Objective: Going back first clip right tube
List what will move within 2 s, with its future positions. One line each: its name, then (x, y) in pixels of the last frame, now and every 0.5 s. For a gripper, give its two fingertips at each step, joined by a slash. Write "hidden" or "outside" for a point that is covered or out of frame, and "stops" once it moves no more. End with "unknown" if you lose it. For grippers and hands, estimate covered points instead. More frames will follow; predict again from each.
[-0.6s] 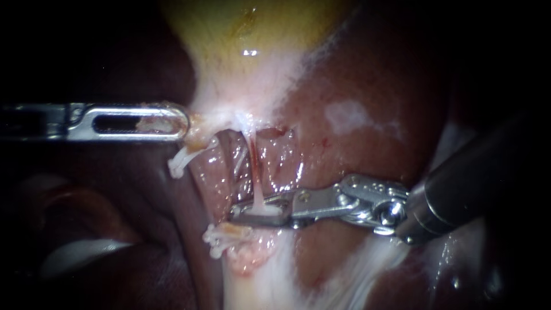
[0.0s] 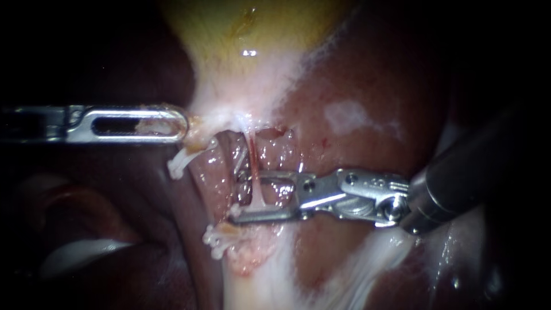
white surgical clip: (184, 159) (184, 160) (183, 160) (195, 160) (209, 160)
left gripper: (188, 126)/(189, 121) (186, 126)/(188, 121) (186, 126)/(188, 121) (204, 129)/(206, 125) (228, 133)/(229, 128)
right gripper: (238, 176)/(230, 219) (258, 171)/(255, 220) (301, 160)/(301, 214) (319, 156)/(320, 211) (330, 155)/(331, 210)

